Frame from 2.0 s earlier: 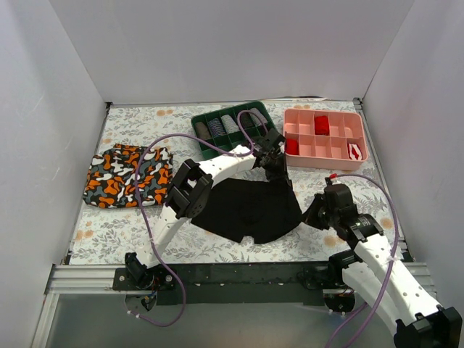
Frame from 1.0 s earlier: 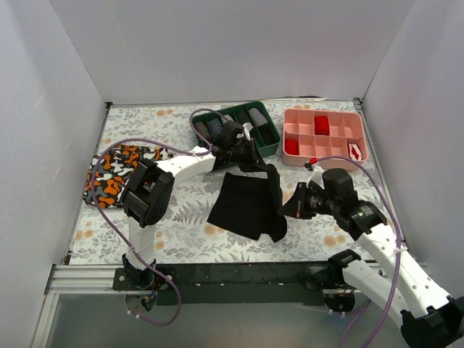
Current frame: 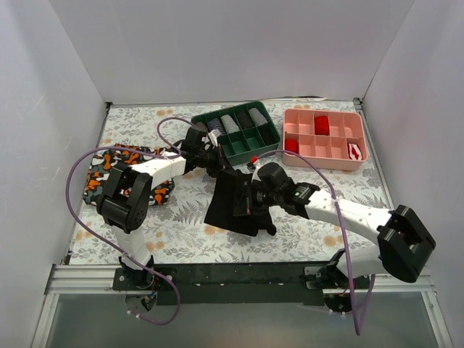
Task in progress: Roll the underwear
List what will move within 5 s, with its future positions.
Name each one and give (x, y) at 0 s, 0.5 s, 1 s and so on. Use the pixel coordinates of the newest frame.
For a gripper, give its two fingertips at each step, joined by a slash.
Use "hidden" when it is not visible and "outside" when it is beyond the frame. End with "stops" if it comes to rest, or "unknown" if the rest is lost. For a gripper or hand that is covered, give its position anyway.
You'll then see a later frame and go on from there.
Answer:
black underwear: (239, 203) (235, 204) (230, 205) (229, 206) (232, 209) (235, 212) (239, 215) (242, 217) stops
robot's left gripper: (236, 175)/(237, 174) (224, 172)/(225, 171) (218, 174)/(220, 173) (213, 176)/(214, 175) (200, 177)/(212, 170) (194, 176)/(208, 168) (194, 182)/(207, 173) (196, 190)/(209, 181) (216, 189)/(227, 182) (221, 192)/(231, 185) (225, 188)/(230, 185)
robot's right gripper: (234, 213)/(234, 213) (223, 213)/(223, 213) (209, 208)/(209, 208) (211, 215)/(211, 215) (208, 210)/(217, 208) (240, 208)/(240, 208) (250, 224)/(250, 224) (264, 240)/(264, 240) (252, 227)/(252, 227) (254, 236)/(254, 236) (255, 241)/(255, 241)

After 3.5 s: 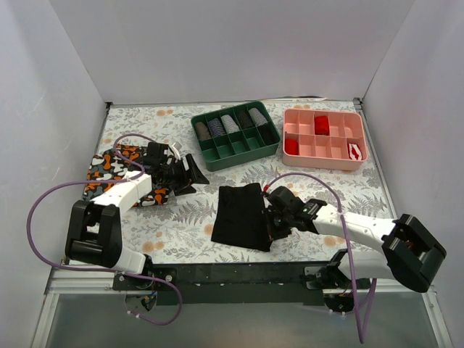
robot's left gripper: (196, 190)/(209, 182) (217, 189)/(228, 182) (221, 192)/(231, 185) (225, 187)/(230, 184) (226, 189)/(227, 188) (227, 185)/(228, 185) (226, 184)/(228, 184) (220, 192)/(227, 190) (220, 196)/(230, 191) (219, 202)/(229, 196) (224, 197)/(227, 195)
robot's right gripper: (264, 240)/(264, 240) (252, 228)/(252, 228) (254, 236)/(254, 236) (255, 241)/(255, 241) (254, 241)/(254, 241) (252, 242)/(252, 242) (257, 242)/(257, 242) (264, 245)/(264, 245) (262, 244)/(262, 244) stops

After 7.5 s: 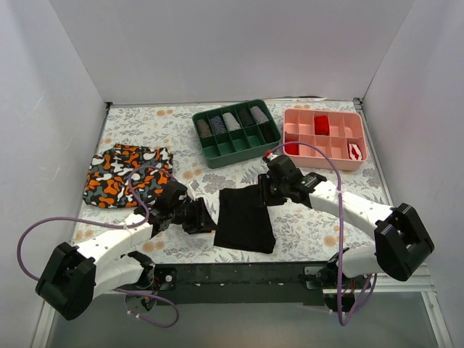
robot's left gripper: (211, 230)/(218, 228) (212, 235)/(219, 233) (216, 237)/(222, 235) (217, 237)/(222, 235) (219, 238)/(221, 238) (219, 238)/(221, 237) (219, 238)/(220, 237) (216, 236)/(217, 236) (207, 242)/(212, 240) (216, 209)/(229, 206) (225, 201)/(230, 199)
robot's right gripper: (255, 204)/(263, 203) (255, 204)/(263, 203) (256, 207)/(263, 206) (256, 206)/(263, 206) (256, 207)/(263, 206) (253, 196)/(255, 195) (254, 194)/(254, 194) (255, 194)/(255, 194) (254, 194)/(254, 194) (249, 184)/(250, 184) (257, 221)/(257, 221)

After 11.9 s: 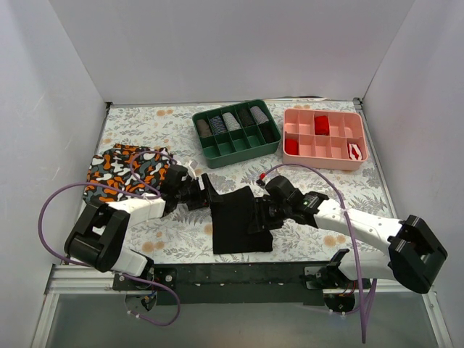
robot's left gripper: (208, 204)/(222, 199) (208, 203)/(217, 200) (212, 203)/(215, 201) (211, 203)/(217, 200) (214, 201)/(216, 200) (211, 199)/(212, 198) (209, 199)/(210, 198) stops
robot's right gripper: (248, 231)/(257, 230) (247, 230)/(256, 229) (247, 230)/(256, 229) (247, 232)/(255, 231) (247, 233)/(255, 231) (242, 230)/(251, 226) (217, 241)/(227, 234) (208, 250)/(216, 243) (207, 251)/(214, 245) (207, 251)/(213, 246) (211, 247)/(212, 247)

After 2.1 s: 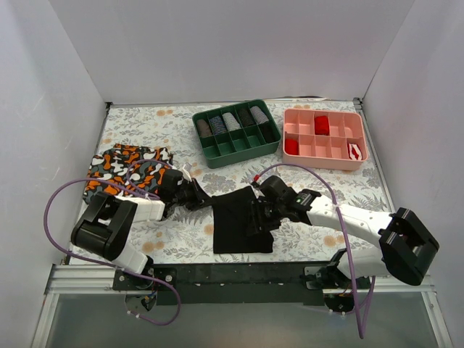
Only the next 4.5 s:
black underwear: (241, 222) (238, 220) (235, 218) (233, 220) (233, 220) (233, 220) (233, 219) (227, 216) (229, 218) (232, 218)
robot's left gripper: (214, 202)/(215, 201) (211, 198)/(212, 197) (208, 199)/(209, 199) (207, 200)/(208, 199) (207, 200)/(208, 199) (207, 200)/(208, 199) (207, 200)/(208, 199) (196, 203)/(197, 202) (195, 199)/(197, 198) (205, 195)/(206, 194)
robot's right gripper: (247, 233)/(256, 232) (237, 230)/(247, 226) (214, 245)/(224, 238) (208, 251)/(216, 244) (207, 251)/(214, 245) (207, 251)/(213, 246) (212, 247)/(212, 247) (214, 246)/(214, 246) (217, 245)/(217, 245) (224, 240)/(224, 240)

